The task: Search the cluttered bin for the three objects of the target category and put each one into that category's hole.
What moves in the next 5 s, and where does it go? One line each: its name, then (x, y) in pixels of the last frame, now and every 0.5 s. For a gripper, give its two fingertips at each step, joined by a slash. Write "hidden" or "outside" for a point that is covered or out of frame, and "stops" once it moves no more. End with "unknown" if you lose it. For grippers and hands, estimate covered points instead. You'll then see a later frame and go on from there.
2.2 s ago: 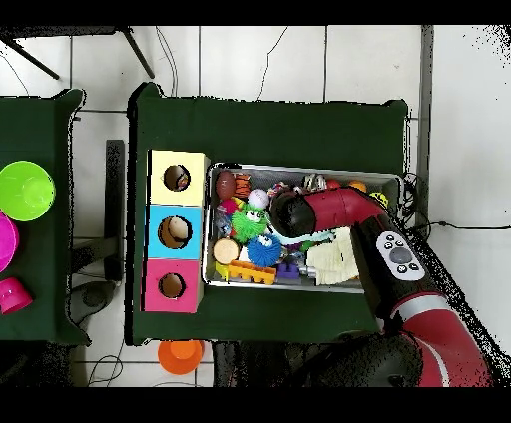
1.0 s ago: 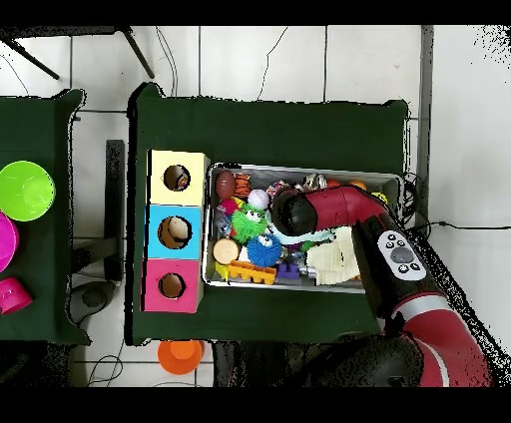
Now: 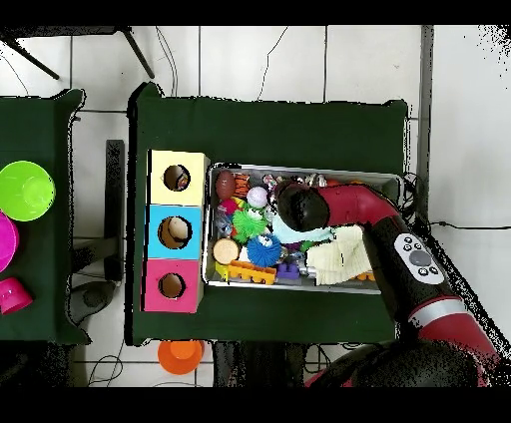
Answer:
multicolored rope ball: (274, 186) (272, 185) (269, 185) (266, 183) (262, 180) (259, 177) (219, 172) (173, 177) (170, 177) (180, 178) (185, 181)
gripper: (274, 190)/(286, 182) (271, 186)/(283, 178) (268, 185)/(278, 177) (269, 182)/(269, 182) (268, 182)/(269, 182) (266, 179)/(267, 178) (227, 171)/(227, 170) (180, 180)/(180, 179) (175, 178)/(176, 177) (196, 179)/(197, 179) (195, 183)/(195, 182)

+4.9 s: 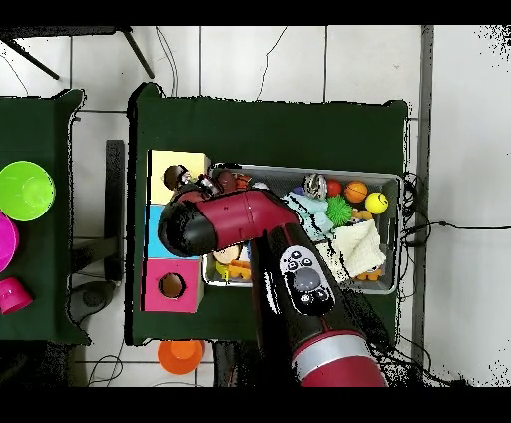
multicolored rope ball: (185, 182) (183, 178) (182, 176) (182, 176) (181, 175) (178, 173) (174, 170) (171, 168) (169, 174) (176, 173) (176, 173)
gripper: (195, 184)/(196, 183) (193, 179)/(193, 178) (192, 175)/(192, 174) (191, 175)/(191, 174) (189, 175)/(190, 174) (188, 174)/(188, 173) (183, 171)/(184, 170) (176, 168)/(177, 167) (168, 184)/(181, 175) (165, 198)/(178, 187) (159, 201)/(172, 190)

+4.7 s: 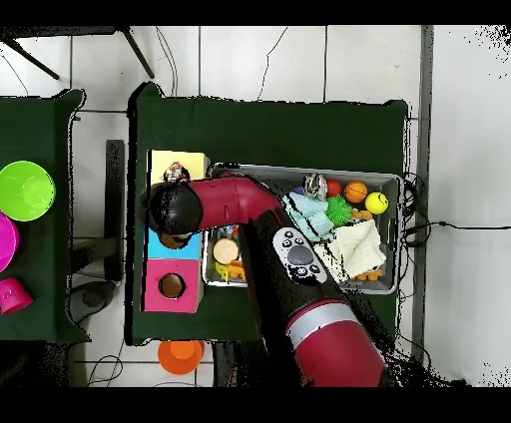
gripper: (162, 199)/(175, 189) (161, 202)/(174, 191) (170, 207)/(183, 196) (174, 199)/(187, 188) (180, 184)/(192, 174) (189, 170)/(189, 170) (189, 158)/(189, 158) (187, 154)/(187, 154) (188, 159)/(188, 159) (186, 162)/(186, 162) (185, 163)/(185, 163)

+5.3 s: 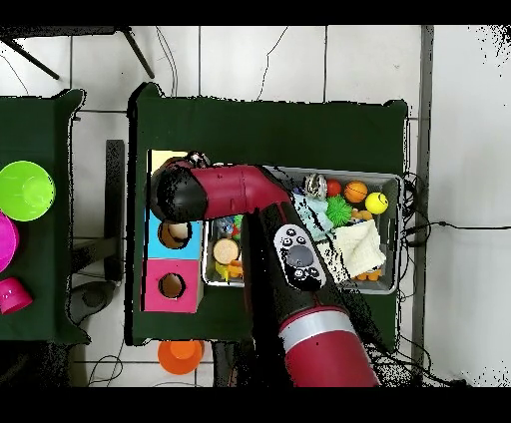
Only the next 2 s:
gripper: (183, 163)/(183, 163) (180, 171)/(180, 171) (179, 178)/(179, 178) (179, 179)/(179, 179) (178, 173)/(178, 173)

